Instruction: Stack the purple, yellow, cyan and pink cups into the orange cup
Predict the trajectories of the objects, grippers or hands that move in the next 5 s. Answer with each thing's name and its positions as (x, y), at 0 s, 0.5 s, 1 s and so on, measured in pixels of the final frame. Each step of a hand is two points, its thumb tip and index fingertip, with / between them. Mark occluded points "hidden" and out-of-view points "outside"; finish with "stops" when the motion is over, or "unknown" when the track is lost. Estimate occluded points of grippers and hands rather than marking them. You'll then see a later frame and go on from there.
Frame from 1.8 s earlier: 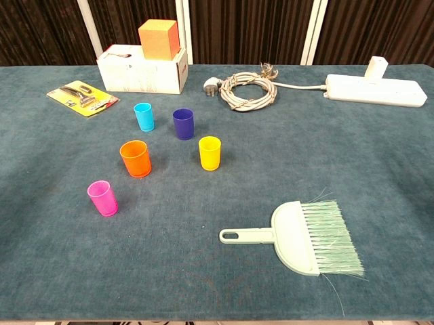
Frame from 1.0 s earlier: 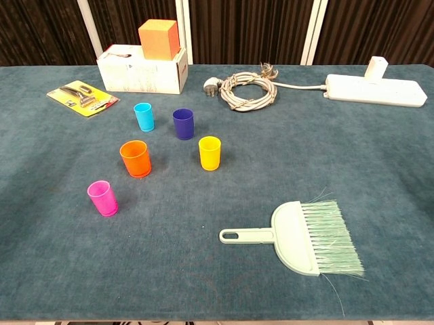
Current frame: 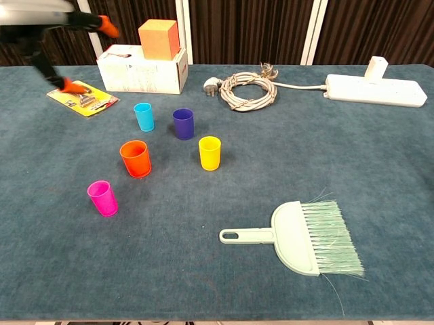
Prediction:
purple cup: (184, 124) (184, 124) (184, 124) (184, 124) (182, 124) (187, 107) (145, 78) (115, 92) (117, 117) (124, 130) (132, 145)
five-fingered robot hand: (86, 91)/(117, 35) (154, 100)/(178, 66) (169, 116)/(190, 88) (181, 130)/(198, 108) (178, 128)/(190, 112) (183, 110)/(194, 94) (139, 81)/(154, 64) (106, 96)/(124, 80) (108, 120)/(127, 106) (115, 133)/(135, 120) (121, 139)/(149, 116)

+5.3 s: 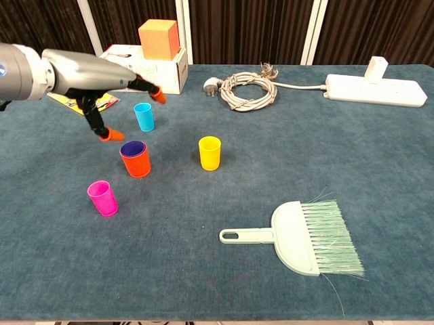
yellow cup: (210, 153) (210, 153) (210, 153) (210, 153) (209, 148) (210, 139) (165, 104) (127, 117) (135, 129) (129, 135) (129, 143)
five-fingered robot hand: (123, 137)/(164, 102) (182, 126)/(218, 96) (197, 157)/(227, 133) (198, 154)/(217, 139) (200, 146)/(215, 134) (201, 135)/(215, 124) (151, 98)/(169, 85) (113, 112)/(131, 101) (121, 125)/(138, 113) (115, 131)/(133, 119) (115, 134)/(137, 119)

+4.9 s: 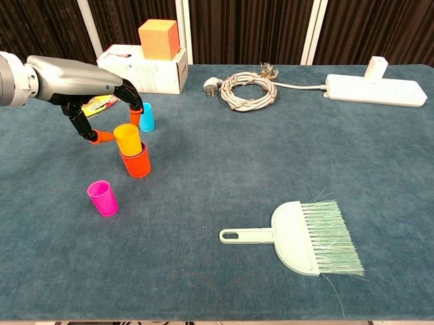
yellow cup: (128, 141) (134, 154) stops
cyan cup: (144, 117) (144, 117) (144, 117) (144, 117) (144, 117) (144, 117) (144, 117) (142, 95) (115, 97) (121, 121) (123, 131)
five-fingered robot hand: (115, 137)/(134, 126) (115, 123)/(147, 90) (124, 109)/(151, 77) (130, 109)/(147, 88) (134, 116)/(148, 102) (138, 116)/(147, 104) (138, 116)/(146, 104) (134, 92)/(144, 81) (102, 93)/(118, 82) (108, 116)/(126, 106) (111, 128)/(128, 118)

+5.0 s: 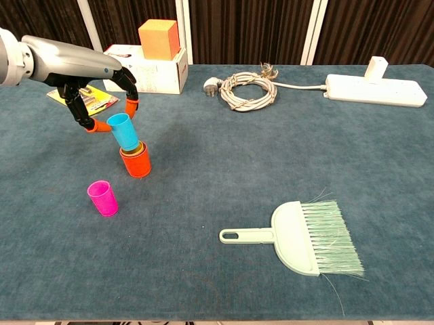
cyan cup: (123, 131) (132, 148) (135, 155) stops
pink cup: (103, 198) (103, 198) (103, 198) (103, 198) (103, 198) (103, 198) (103, 198) (103, 199) (101, 198) (105, 185) (120, 142)
five-fingered robot hand: (111, 128)/(128, 118) (115, 136)/(141, 120) (113, 137)/(145, 117) (83, 151)/(119, 130) (56, 177)/(96, 154) (68, 192)/(106, 169) (76, 198)/(108, 179) (83, 199)/(111, 183) (89, 198)/(109, 187) (92, 185)/(111, 174) (106, 141)/(124, 129)

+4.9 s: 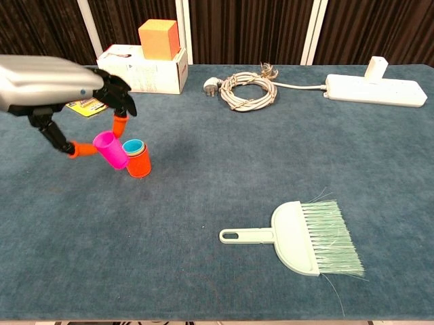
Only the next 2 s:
pink cup: (111, 150) (141, 119) (126, 129) (129, 139) (134, 152)
five-fingered robot hand: (98, 149)/(117, 137) (130, 118)/(145, 106) (115, 127)/(130, 116) (119, 138)/(133, 127) (111, 145)/(141, 122)

